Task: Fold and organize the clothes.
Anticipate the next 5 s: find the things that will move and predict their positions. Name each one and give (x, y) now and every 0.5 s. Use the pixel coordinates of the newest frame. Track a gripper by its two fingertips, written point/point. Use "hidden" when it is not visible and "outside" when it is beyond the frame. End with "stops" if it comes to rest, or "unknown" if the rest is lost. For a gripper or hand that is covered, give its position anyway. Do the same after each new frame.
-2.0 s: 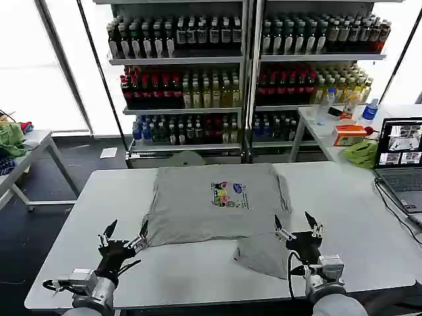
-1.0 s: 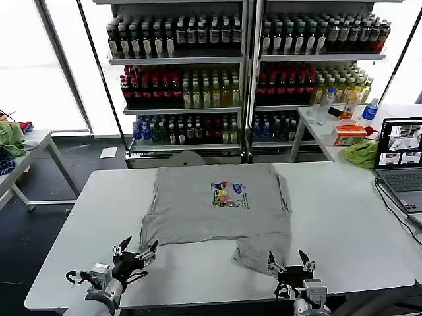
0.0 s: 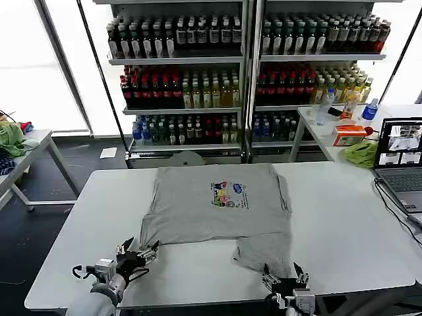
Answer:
gray printed T-shirt: (220, 210) (220, 210) (221, 211) (220, 209) (219, 202) (219, 192) stops
robot's left gripper: (136, 237)/(158, 239) (148, 241)/(148, 241) (150, 245)/(150, 245) (154, 243)/(154, 243) (153, 225)/(153, 225) (155, 202)/(155, 202) (164, 192)/(164, 192) (163, 188)/(163, 188) (153, 185)/(172, 185) (146, 186)/(166, 186) (142, 191)/(162, 191)
robot's right gripper: (267, 263)/(291, 261) (277, 264)/(277, 264) (276, 264)/(276, 264) (280, 250)/(280, 250) (284, 218)/(284, 218) (282, 187)/(282, 187) (277, 171)/(277, 171) (272, 170)/(272, 170) (259, 172)/(278, 172) (254, 172)/(273, 174) (264, 180)/(284, 182)

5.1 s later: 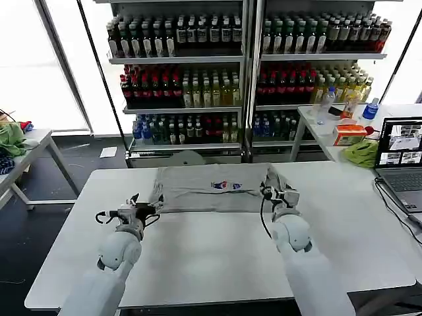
gray printed T-shirt: (218, 189) (218, 189) (218, 189) (218, 189) (218, 189) (218, 191) (219, 195) (219, 205) (219, 220) (221, 228) (222, 233)
robot's left gripper: (141, 193)/(162, 193) (146, 200)/(166, 201) (143, 203)/(163, 203) (142, 204)/(162, 204) (153, 209)/(155, 209) (154, 210)/(154, 210) (149, 210)/(149, 210) (144, 225)/(144, 225) (142, 248)/(142, 248) (138, 258)/(138, 258) (127, 267)/(153, 267)
robot's right gripper: (268, 184)/(289, 185) (279, 200)/(301, 200) (279, 203)/(300, 203) (276, 204)/(297, 204) (283, 209)/(283, 209) (284, 214)/(284, 214) (288, 219)/(288, 219) (291, 225)/(291, 225) (297, 243)/(297, 243) (302, 253)/(302, 253) (290, 259)/(316, 260)

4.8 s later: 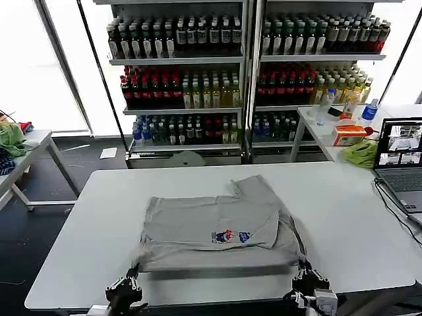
robot's left gripper: (135, 262)/(140, 262) (130, 265)/(156, 265) (122, 235)/(150, 237) (125, 204)/(149, 211) (144, 183)/(164, 189) (145, 182)/(164, 186) (146, 189)/(164, 192) (144, 194)/(162, 196) (143, 197)/(161, 199) (148, 198)/(158, 199) (156, 200)/(156, 200)
robot's right gripper: (290, 256)/(316, 257) (293, 258)/(321, 259) (294, 231)/(321, 232) (286, 191)/(310, 190) (270, 161)/(290, 158) (258, 161)/(276, 159) (255, 171)/(273, 169) (251, 176)/(269, 173) (249, 178)/(267, 175) (252, 180)/(258, 180) (257, 183)/(257, 183)

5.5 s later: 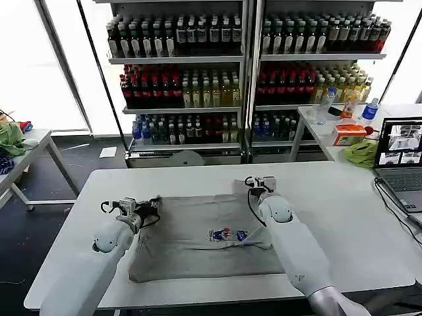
gray printed T-shirt: (220, 234) (220, 234) (220, 233) (219, 238) (220, 242) (220, 247) stops
robot's left gripper: (159, 198)/(159, 198) (157, 192)/(157, 192) (154, 194)/(154, 194) (152, 203)/(152, 203) (151, 213)/(151, 213) (152, 230)/(152, 230) (151, 233)/(154, 234) (138, 229)/(159, 234) (132, 228)/(154, 231) (134, 235)/(156, 236) (149, 241)/(149, 241)
robot's right gripper: (258, 185)/(258, 185) (259, 178)/(259, 178) (266, 172)/(266, 172) (276, 185)/(276, 185) (291, 202)/(291, 202) (291, 222)/(291, 222) (290, 238)/(290, 238) (282, 237)/(305, 236) (295, 215)/(321, 215) (298, 211)/(325, 212) (298, 211)/(325, 212)

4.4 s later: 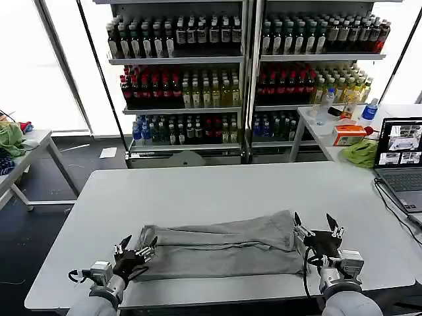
gray printed T-shirt: (221, 250) (222, 250) (223, 250) (200, 249) (173, 246) (147, 243) (127, 241) (134, 241) (141, 240) (146, 240) (146, 240)
robot's left gripper: (133, 233)/(155, 234) (141, 239)/(156, 239) (151, 243)/(151, 243) (145, 242)/(145, 242) (69, 222)/(69, 222) (40, 200)/(40, 200) (112, 223)/(112, 223) (154, 228)/(154, 228) (169, 221)/(174, 223) (173, 220)/(194, 227) (174, 212)/(195, 217)
robot's right gripper: (298, 211)/(325, 212) (298, 212)/(325, 213) (301, 208)/(328, 210) (299, 208)/(326, 209) (294, 205)/(320, 206) (294, 205)/(321, 206) (301, 208)/(328, 210) (303, 215)/(331, 218) (301, 220)/(329, 222) (301, 222)/(329, 224) (292, 219)/(319, 221)

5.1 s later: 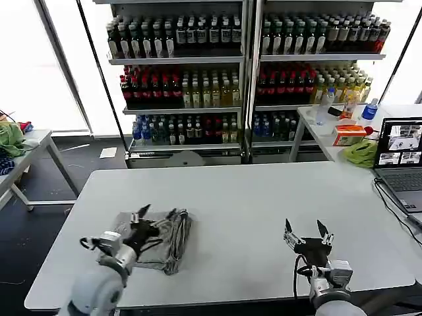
gray printed T-shirt: (146, 240) (146, 240) (146, 240) (146, 240) (147, 240) (121, 235) (89, 229) (73, 224) (123, 225) (165, 223) (189, 222)
robot's left gripper: (162, 207)/(184, 211) (105, 211)/(128, 210) (100, 222)/(123, 221) (107, 229)/(128, 228) (121, 233)/(121, 233) (120, 235)/(120, 235) (69, 221)/(69, 221) (42, 197)/(42, 197) (129, 204)/(129, 204) (195, 209)/(195, 209) (208, 201)/(228, 206)
robot's right gripper: (290, 218)/(316, 219) (276, 214)/(301, 214) (275, 216)/(301, 215) (274, 219)/(300, 219) (274, 220)/(299, 219) (279, 218)/(305, 218) (277, 215)/(303, 214) (278, 214)/(304, 214) (287, 218)/(313, 219) (294, 224)/(320, 227) (295, 225)/(321, 227)

